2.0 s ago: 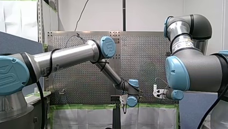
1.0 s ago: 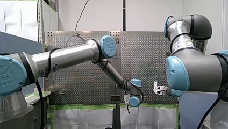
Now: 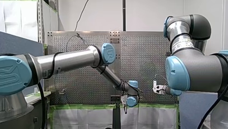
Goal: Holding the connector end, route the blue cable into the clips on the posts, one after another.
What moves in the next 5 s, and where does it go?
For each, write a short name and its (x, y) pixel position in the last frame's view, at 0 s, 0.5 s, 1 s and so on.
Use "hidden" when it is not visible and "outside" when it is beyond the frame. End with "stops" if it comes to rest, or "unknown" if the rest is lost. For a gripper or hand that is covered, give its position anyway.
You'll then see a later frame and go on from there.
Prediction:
robot's left gripper: (138, 96) (136, 93) (133, 93) (132, 90) (130, 90) (127, 91) (132, 91) (134, 90) (134, 96) (137, 97) (139, 95)
robot's right gripper: (158, 90) (158, 89) (159, 90) (159, 90) (161, 88) (163, 87) (161, 87) (159, 87) (158, 88) stops

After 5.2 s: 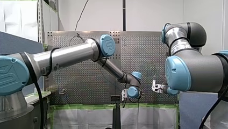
robot's left gripper: (140, 95) (141, 93) (142, 93) (142, 93) (139, 94) (138, 85) (135, 76) (132, 71) (128, 67) (122, 61) (118, 53)

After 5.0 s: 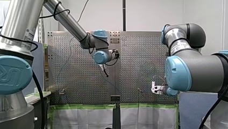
blue cable: (100, 71) (100, 71) (101, 71) (103, 69) (106, 65) stops
robot's left gripper: (118, 53) (112, 50) (109, 66) (101, 80) (98, 85) stops
robot's right gripper: (157, 89) (158, 87) (160, 83) (159, 74) (159, 65) stops

